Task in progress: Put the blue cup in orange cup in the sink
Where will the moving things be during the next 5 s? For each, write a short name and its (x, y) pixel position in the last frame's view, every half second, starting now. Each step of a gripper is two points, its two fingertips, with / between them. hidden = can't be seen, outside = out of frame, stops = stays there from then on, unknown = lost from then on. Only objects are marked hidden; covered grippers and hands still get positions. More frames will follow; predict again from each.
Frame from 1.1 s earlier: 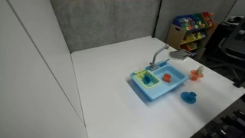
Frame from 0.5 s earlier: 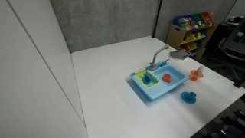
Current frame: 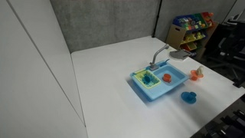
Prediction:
small blue cup: (193, 95) (193, 95) (193, 95) (193, 95) (193, 95) (193, 95) (193, 95) (193, 94) (192, 87) (188, 80) (181, 76)
gripper: (229, 60)/(221, 61) (218, 74)/(208, 77) (211, 84)/(201, 88) (201, 87)/(191, 90) (198, 90)/(188, 94) (199, 92)/(190, 96) (198, 94)/(190, 98) (195, 94)/(191, 96) (197, 87)/(193, 89) (193, 75)/(188, 77) (184, 70)/(179, 71)

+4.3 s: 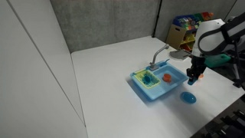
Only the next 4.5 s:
small blue cup: (192, 81) (185, 78) (177, 74) (172, 73) (168, 74) stops
gripper: (196, 80)/(191, 82) (188, 71)/(183, 72) (180, 70)/(175, 71) (175, 72)/(170, 73) (173, 73)/(168, 74) (173, 74)/(167, 75) (181, 68)/(171, 70) (195, 61)/(183, 63) (210, 54)/(198, 56) (236, 37)/(221, 40)

